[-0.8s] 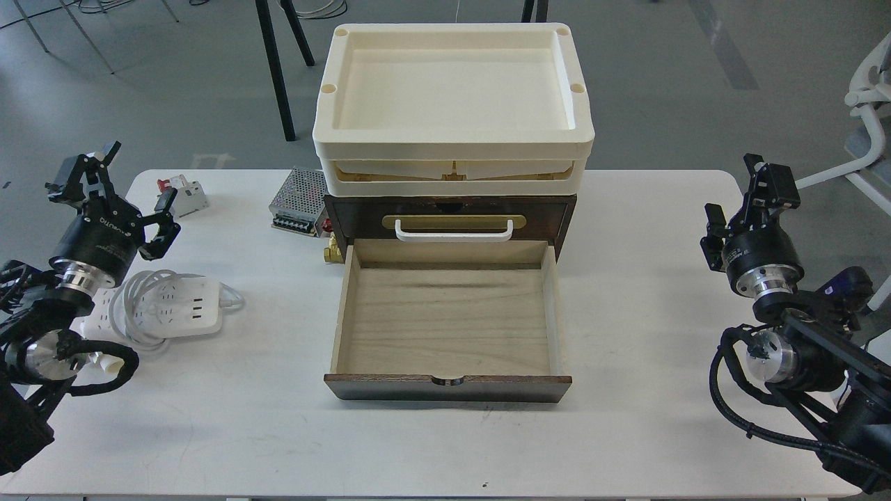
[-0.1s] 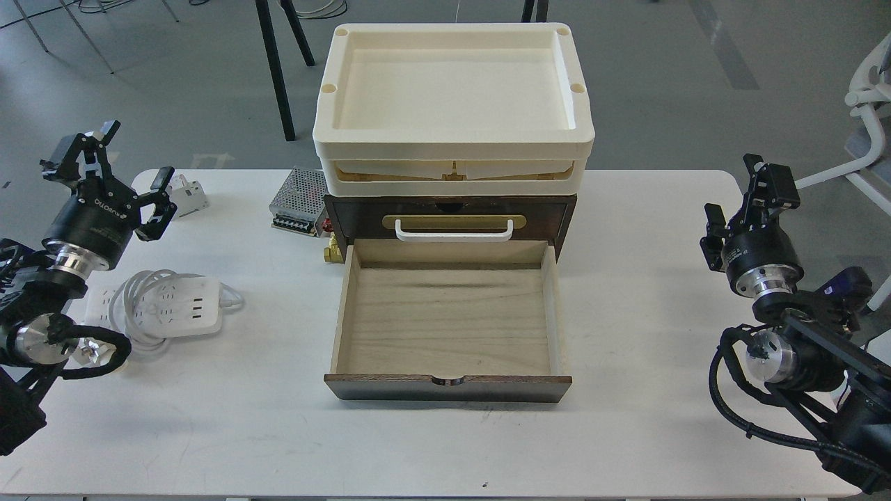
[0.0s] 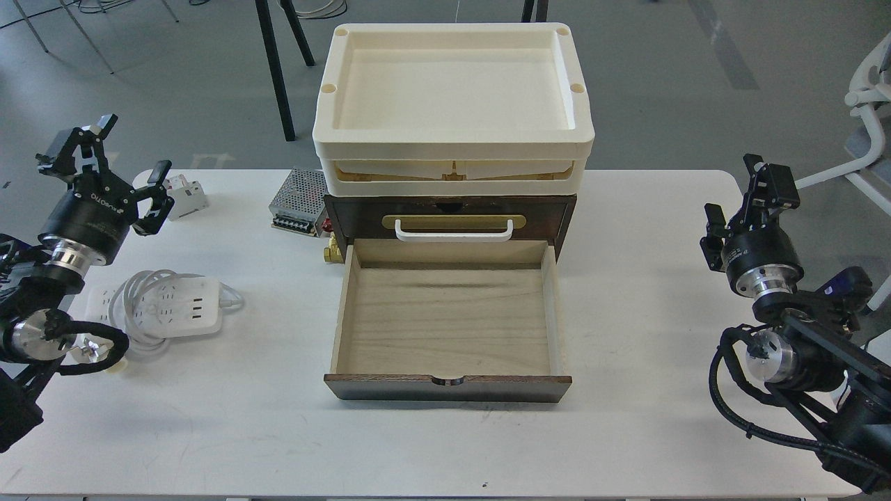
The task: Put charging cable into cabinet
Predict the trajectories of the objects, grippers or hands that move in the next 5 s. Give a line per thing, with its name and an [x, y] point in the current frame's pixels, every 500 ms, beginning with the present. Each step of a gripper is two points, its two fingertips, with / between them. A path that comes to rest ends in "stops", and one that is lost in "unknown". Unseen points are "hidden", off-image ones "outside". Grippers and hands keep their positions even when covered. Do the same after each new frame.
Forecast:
white power strip with coiled cable: [160, 309] [160, 309] [160, 309] [162, 310] [163, 311] [165, 312] [166, 313] [146, 282] [112, 198] [110, 87] [315, 121]
robot's left gripper: [122, 133]/[174, 177] [125, 163]/[119, 202] [122, 222]/[73, 223] [116, 295]/[62, 288] [141, 308]/[95, 306] [154, 300]/[110, 298] [141, 300]/[115, 297] [134, 301]/[132, 301] [47, 204]/[45, 204] [57, 48]/[56, 49] [282, 54]/[280, 54]

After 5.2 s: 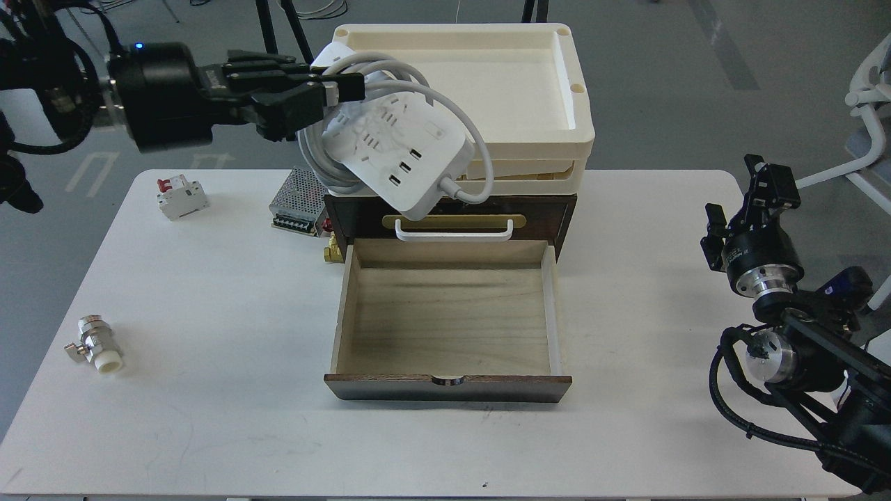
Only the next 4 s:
white power strip with coiled cable: [390, 134] [443, 223] [457, 302] [461, 324] [462, 323] [464, 322] [441, 324] stops
robot's left gripper: [358, 101]/[357, 100] [459, 250]/[457, 248] [449, 288]/[448, 287] [442, 282]/[440, 281] [441, 279]/[439, 278] [446, 293]/[435, 289] [450, 281]/[424, 275] [345, 223]/[331, 238] [163, 133]/[193, 183]

